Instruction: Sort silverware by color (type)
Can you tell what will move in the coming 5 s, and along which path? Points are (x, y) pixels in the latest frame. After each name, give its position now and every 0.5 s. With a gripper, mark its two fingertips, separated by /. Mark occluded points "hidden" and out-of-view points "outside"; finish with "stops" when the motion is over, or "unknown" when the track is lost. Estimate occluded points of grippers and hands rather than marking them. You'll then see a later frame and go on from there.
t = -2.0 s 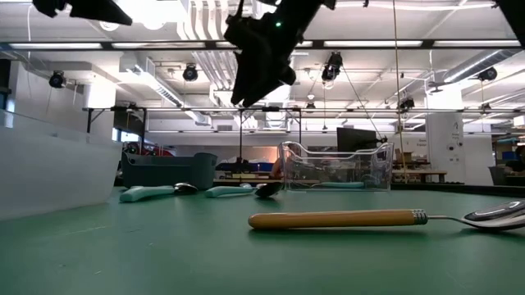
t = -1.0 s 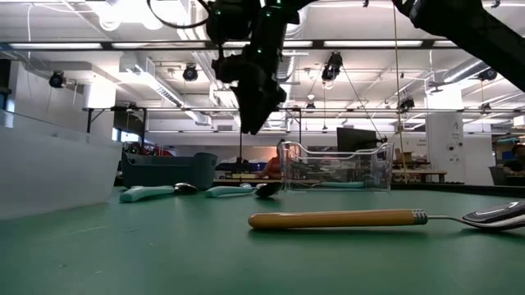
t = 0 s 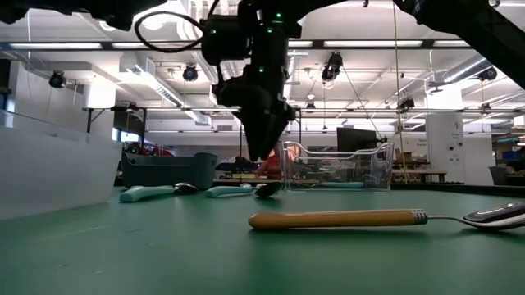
wooden-handled spoon: (389, 218) (389, 218) (389, 218) (389, 218) (389, 218) (389, 218) (389, 218) (389, 218) (390, 217) (389, 217) (347, 184)
robot's left gripper: outside (164, 4)/(164, 4) (165, 5)/(165, 5) (166, 9)/(166, 9) (166, 20)/(166, 20) (166, 17)/(166, 17) (166, 17)/(166, 17) (166, 18)/(166, 18) (168, 22)/(168, 22) (169, 23)/(169, 23) (171, 15)/(171, 15)
robot's right gripper: (258, 158)/(267, 157) (257, 159)/(264, 158) (270, 167)/(278, 165) (275, 153)/(282, 153) (299, 151)/(307, 153) (341, 153)/(333, 155) (402, 140)/(375, 145) (443, 170)/(410, 171) (415, 207)/(390, 197) (409, 232)/(393, 224) (339, 178)/(337, 177)

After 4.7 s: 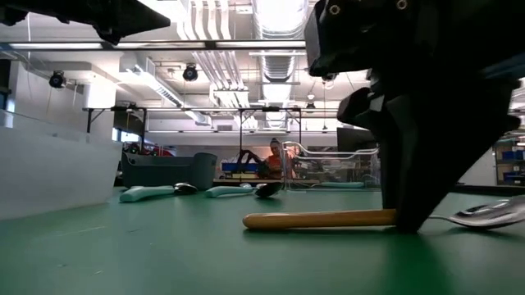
wooden-handled spoon: (387, 217) (319, 161) (278, 123) (275, 109) (272, 96) (260, 86) (241, 77) (226, 70) hidden hidden hidden
robot's left gripper: (169, 21)/(169, 21) (177, 12)/(177, 12) (213, 49)/(214, 49) (229, 72)/(233, 80) (242, 87)/(246, 96) (243, 95)/(244, 98) (232, 95)/(234, 97) (201, 58)/(201, 58) (196, 7)/(196, 6) outside outside
robot's right gripper: (394, 224)/(391, 223) (309, 160)/(308, 159) (275, 115)/(275, 114) (264, 94)/(264, 93) (267, 94)/(267, 93) (267, 94)/(267, 93) (265, 85)/(265, 81) (274, 12)/(277, 15) outside outside outside

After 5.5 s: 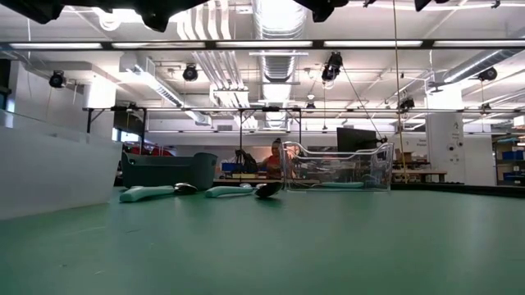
wooden-handled spoon: hidden hidden hidden hidden (234, 0) (270, 46) (275, 69) (273, 75) (267, 75) (244, 60) (219, 66)
robot's left gripper: outside outside outside outside (213, 4)/outside (213, 14)/(216, 5) (268, 38)/(275, 39) (277, 74)/(284, 80) (278, 76)/(279, 76) (247, 70)/(247, 71) (222, 71)/(222, 73)
robot's right gripper: outside outside outside outside outside (299, 28)/(299, 28) (296, 46)/(296, 46) (295, 50)/(295, 50) (291, 45)/(291, 46) (282, 18)/(282, 27) (284, 4)/(287, 19)

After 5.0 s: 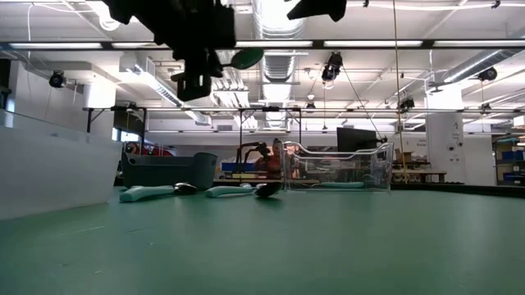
wooden-handled spoon: (219, 66) (176, 105) (167, 123) (167, 134) (167, 140) (168, 143) (170, 145) (171, 147) (171, 148) (171, 153) (170, 157)
robot's left gripper: (222, 71)/(222, 73) (180, 113)/(179, 114) (165, 131)/(164, 132) (167, 145)/(166, 145) (168, 148)/(168, 149) (170, 154)/(169, 154) (175, 155)/(174, 155) (174, 155)/(173, 156) (174, 155)/(174, 156) (174, 163)/(174, 163) (173, 168)/(172, 168)
robot's right gripper: (284, 4)/(287, 19) (289, 15)/(291, 27) (289, 30)/(293, 39) (290, 38)/(295, 46) (290, 39)/(295, 46) (290, 39)/(295, 46) (290, 40)/(295, 47) (290, 41)/(295, 48) (291, 42)/(296, 49) (292, 48)/(297, 55) (292, 48)/(297, 55)

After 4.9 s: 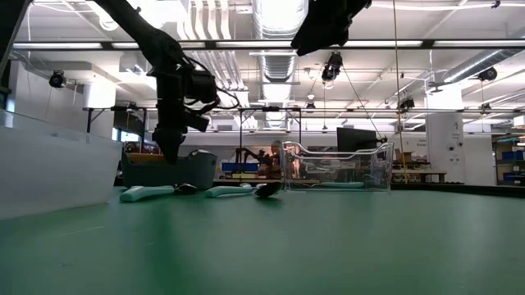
robot's left gripper: (173, 166)/(173, 167) (170, 171)/(170, 172) (171, 170)/(171, 172) (172, 159)/(172, 161) (194, 124)/(195, 124) (202, 92)/(203, 91) (188, 81)/(189, 79) (186, 85)/(187, 83) stops
robot's right gripper: (292, 48)/(297, 55) (292, 48)/(297, 55) (292, 48)/(297, 55) (292, 48)/(297, 56) (292, 53)/(299, 62) (271, 78)/(281, 86) (253, 109)/(266, 116) (252, 153)/(267, 157) (250, 170)/(265, 172) (255, 186)/(271, 185) (261, 196)/(270, 194)

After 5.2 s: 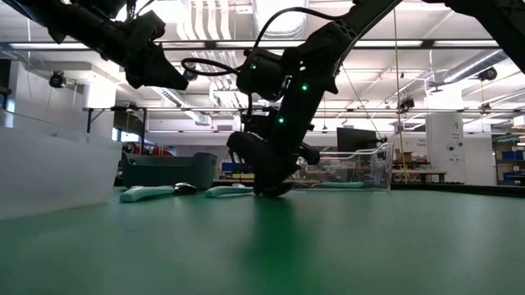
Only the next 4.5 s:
all-metal spoon: (265, 189) (268, 189) (281, 156) (301, 147) (314, 147) (318, 145) (320, 142) (317, 143) (306, 150) (300, 153)
robot's left gripper: (186, 87)/(187, 85) (186, 87)/(187, 85) (196, 93)/(196, 90) (235, 88)/(235, 85) (275, 124)/(274, 123) (296, 152)/(297, 156) (297, 151)/(298, 153) (297, 153)/(297, 153) (292, 156)/(292, 156) (277, 156)/(278, 156)
robot's right gripper: (263, 196)/(268, 196) (269, 192)/(269, 192) (282, 159)/(283, 159) (309, 148)/(309, 148) (317, 149)/(317, 149) (326, 147)/(326, 147) (321, 145)/(321, 145) (319, 144)/(319, 144) (319, 143)/(319, 140) (317, 88)/(316, 88)

